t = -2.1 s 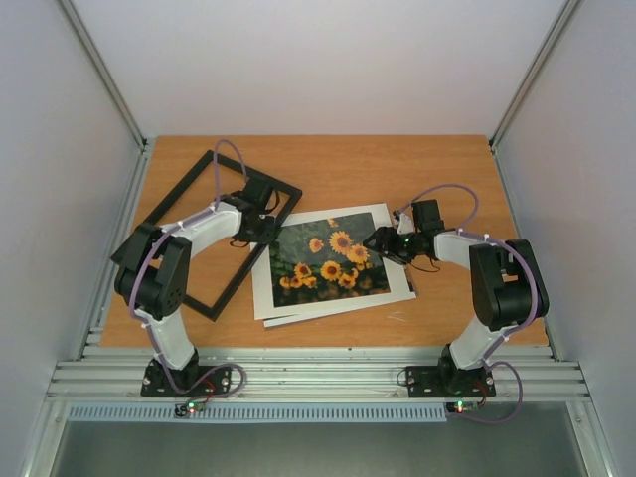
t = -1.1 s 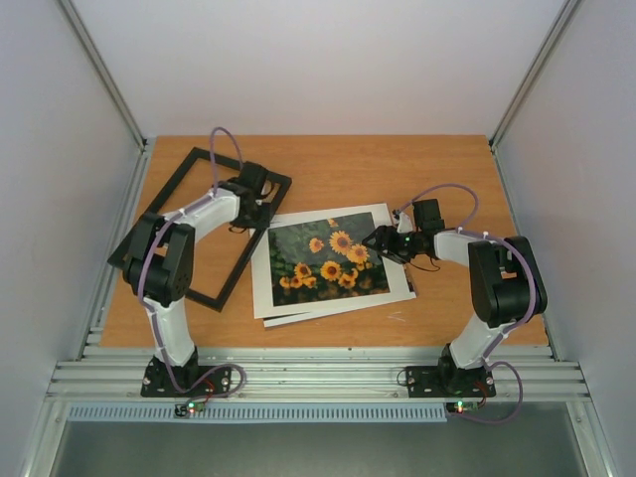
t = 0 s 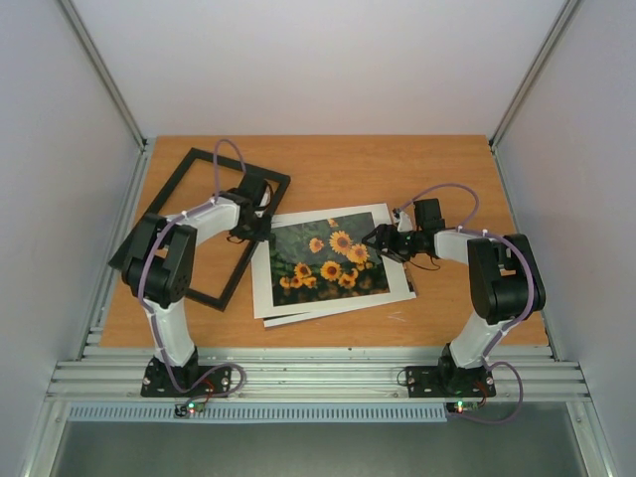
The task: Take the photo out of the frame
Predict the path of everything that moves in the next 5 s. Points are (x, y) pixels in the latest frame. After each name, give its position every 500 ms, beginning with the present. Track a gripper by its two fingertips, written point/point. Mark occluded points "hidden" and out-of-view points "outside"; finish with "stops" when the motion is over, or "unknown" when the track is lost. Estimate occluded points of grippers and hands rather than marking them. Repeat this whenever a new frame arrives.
black picture frame: (204, 225) (187, 224) (177, 224) stops
robot's left gripper: (255, 233)/(263, 234) (241, 213)/(249, 214) (228, 212)/(241, 212) (245, 215)/(268, 217) (293, 260)/(316, 268) (296, 272)/(318, 280) (296, 276)/(318, 283) (297, 277)/(319, 284) stops
robot's right gripper: (363, 242)/(377, 242) (363, 242)/(377, 241) (365, 242)/(379, 242) (382, 253)/(404, 252) (390, 278)/(413, 278) (389, 286)/(413, 286) (389, 286)/(412, 286) (381, 286)/(402, 286) (385, 285)/(408, 285) (385, 293)/(409, 293) (380, 292)/(404, 291)

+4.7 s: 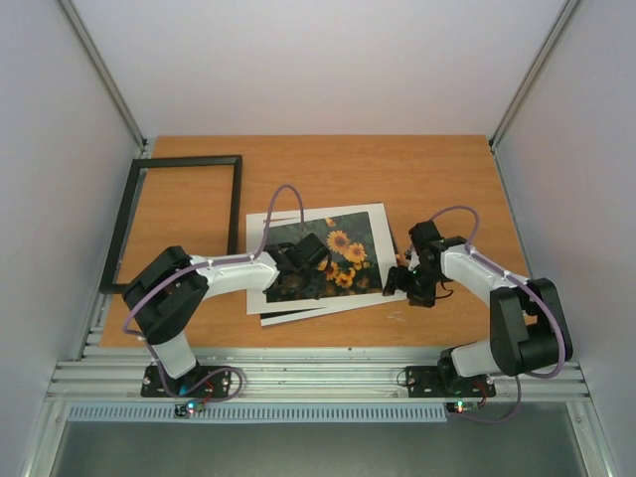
white mat board: (320, 257) (319, 256) (314, 254) (310, 251) (306, 248) (302, 247) (300, 247) (299, 245) stops
robot's left gripper: (299, 280)/(321, 288) (299, 280)/(321, 289) (298, 280)/(320, 288) (305, 277)/(330, 291) (327, 274)/(355, 298) (337, 266)/(365, 289) (334, 263)/(363, 284) (326, 261)/(357, 278) (321, 260)/(353, 274) stops
robot's right gripper: (383, 294)/(407, 293) (376, 292)/(400, 291) (375, 282)/(399, 280) (370, 274)/(392, 271) (365, 268)/(387, 267) (360, 264)/(381, 264) (359, 263)/(379, 264) (364, 264)/(385, 263) (387, 280)/(413, 277) (386, 284)/(411, 281) (384, 284)/(410, 281)

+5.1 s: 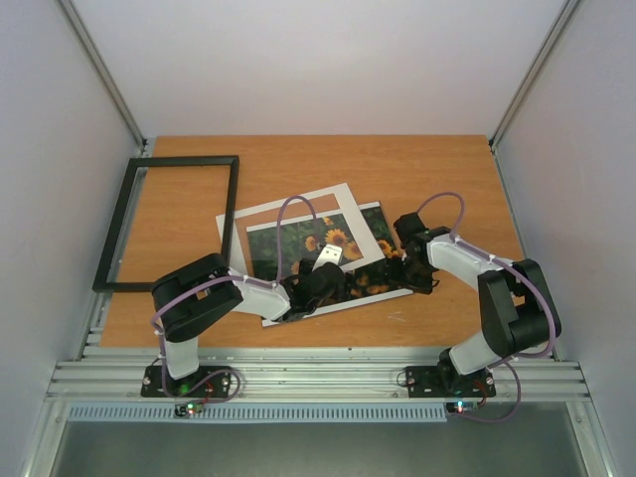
sunflower photo: (324, 261) (324, 261) (324, 261) (323, 260) (323, 259) (324, 259) (324, 259) (326, 261) (356, 254) (380, 228) (391, 188)
robot's left gripper: (319, 262)/(351, 273) (320, 262)/(351, 274) (320, 263)/(352, 274) (320, 263)/(352, 274) (320, 264)/(351, 275) (318, 265)/(350, 276) (318, 265)/(349, 276) (317, 266)/(349, 277) (318, 262)/(351, 273) (295, 252)/(327, 255) (267, 260)/(295, 254)
robot's right gripper: (385, 285)/(411, 281) (386, 290)/(411, 285) (386, 289)/(409, 284) (380, 276)/(403, 271) (381, 268)/(403, 268) (384, 258)/(402, 262) (383, 259)/(394, 262) (396, 261)/(396, 261) (410, 247)/(410, 247) (439, 201)/(439, 201) (401, 171)/(401, 171)

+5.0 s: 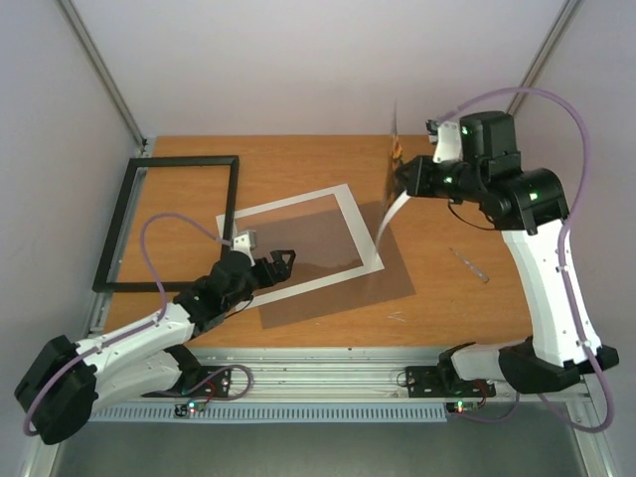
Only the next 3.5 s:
sunflower photo: (392, 185) (327, 188) (312, 223) (332, 241) stops
robot's left gripper: (266, 260)/(294, 253) (245, 261)/(273, 252) (227, 265)/(259, 257) (227, 267)/(260, 260) (220, 272)/(252, 264) (200, 273)/(233, 266) (163, 272)/(196, 271) (156, 277)/(191, 278)
robot's right gripper: (396, 169)/(396, 169) (325, 149)/(325, 149) (369, 207)/(369, 207) (389, 244)/(390, 244) (388, 258)/(391, 259) (392, 257)/(416, 261) (424, 249)/(465, 246) (450, 274)/(497, 266)

